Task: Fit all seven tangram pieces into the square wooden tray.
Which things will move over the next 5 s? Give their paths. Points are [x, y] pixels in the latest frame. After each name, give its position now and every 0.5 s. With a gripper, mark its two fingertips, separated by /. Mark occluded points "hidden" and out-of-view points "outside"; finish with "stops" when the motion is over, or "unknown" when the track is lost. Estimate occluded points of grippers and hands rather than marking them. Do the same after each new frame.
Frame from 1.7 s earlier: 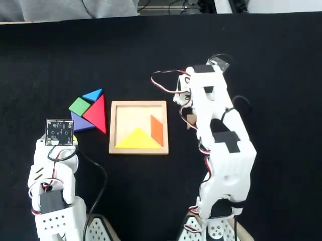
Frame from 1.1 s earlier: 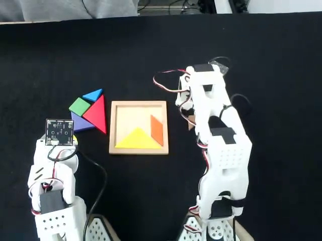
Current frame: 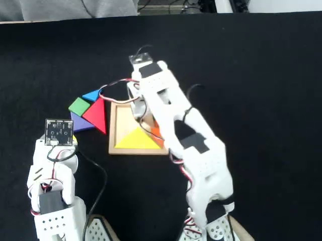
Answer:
square wooden tray: [138, 128] [138, 128] [138, 128] [141, 129] [143, 133] stops
orange parallelogram: [157, 131] [157, 131] [157, 131] [158, 134] [159, 139] stops
small brown triangle: [149, 120] [148, 123] [146, 126] [148, 129] [150, 133] [150, 132] [150, 132] stops
right gripper: [145, 118]/[154, 115] [143, 120]/[153, 117] [141, 122]/[151, 118] [145, 122]/[154, 118] [150, 114]/[160, 110] [161, 119]/[170, 117] [164, 120]/[173, 117] [168, 120]/[177, 118] [168, 121]/[177, 119] [168, 120]/[177, 118] [169, 116]/[178, 114]

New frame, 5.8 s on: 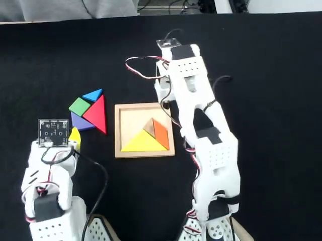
purple triangle: [80, 124] [80, 124] [80, 124] [80, 132] [80, 147] stops
left gripper: [75, 127]/[68, 127] [71, 115]/[63, 115] [78, 110]/[68, 111] [78, 127]/[70, 126] [75, 156]/[67, 150] [95, 150]/[76, 142] [97, 146]/[72, 144] [94, 146]/[73, 145] [94, 147]/[74, 147] [92, 146]/[75, 147] [91, 145]/[76, 146]
right gripper: [170, 110]/[179, 108] [169, 109]/[177, 107] [166, 115]/[174, 112] [167, 120]/[175, 117] stops

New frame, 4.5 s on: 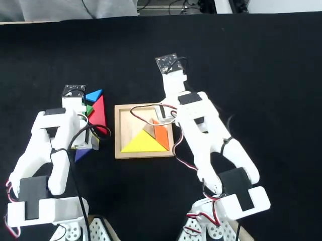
purple triangle: [82, 148] [82, 147] [89, 135] hidden hidden [159, 111] stops
left gripper: [92, 146]/[75, 147] [91, 145]/[76, 146] [99, 129]/[84, 131] [163, 92]/[150, 101] [164, 97]/[152, 106] [165, 101]/[153, 111] [134, 102]/[129, 105] [81, 100]/[88, 92] [62, 116]/[72, 107] [55, 125]/[64, 116] [52, 127]/[61, 118]
right gripper: [167, 120]/[175, 117] [167, 120]/[175, 117] [190, 111]/[198, 110] [202, 108]/[211, 108] [210, 108]/[218, 109] [217, 109]/[225, 110] [205, 107]/[213, 107] [180, 105]/[189, 103] [162, 106]/[170, 103] [158, 110]/[167, 107] [157, 108]/[165, 104]

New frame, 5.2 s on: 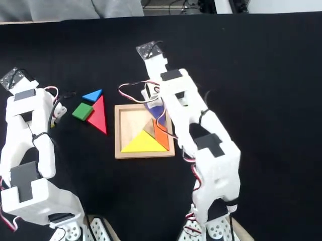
left gripper: [52, 127]/[61, 118] [52, 127]/[61, 118] [52, 127]/[61, 118] [30, 130]/[38, 122] outside outside outside outside outside outside outside
right gripper: [155, 105]/[164, 102] [150, 115]/[158, 111] [147, 118]/[155, 114] [138, 115]/[146, 110] [104, 119]/[113, 110] [81, 122]/[92, 107] [79, 120]/[90, 105] [83, 120]/[93, 107] [103, 108]/[114, 97] [130, 114]/[142, 105] [139, 126]/[152, 117]

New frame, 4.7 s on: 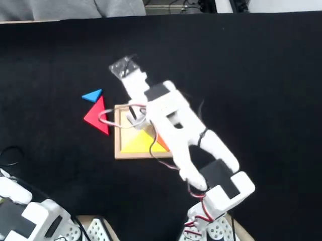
left gripper: outside outside outside [58, 98]/[49, 99] [73, 97]/[64, 94] [93, 99]/[84, 88] [95, 106]/[86, 90] [93, 103]/[87, 90] [94, 104]/[87, 90] [100, 103]/[93, 92] [102, 93]/[95, 83]
right gripper: [140, 125]/[152, 116] [139, 127]/[152, 117] [140, 127]/[153, 117] [153, 121]/[166, 113] [161, 117]/[174, 111] stops

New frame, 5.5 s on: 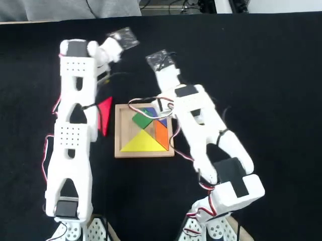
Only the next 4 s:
left gripper: [104, 83]/[98, 74] [113, 95]/[109, 86] [123, 107]/[120, 97] [130, 117]/[128, 107] [127, 120]/[125, 108] [125, 121]/[123, 109] [125, 120]/[122, 108] [124, 118]/[120, 108] [125, 106]/[119, 96]
right gripper: [163, 117]/[176, 111] [181, 113]/[194, 109] [198, 108]/[212, 107] [212, 105]/[226, 106] stops

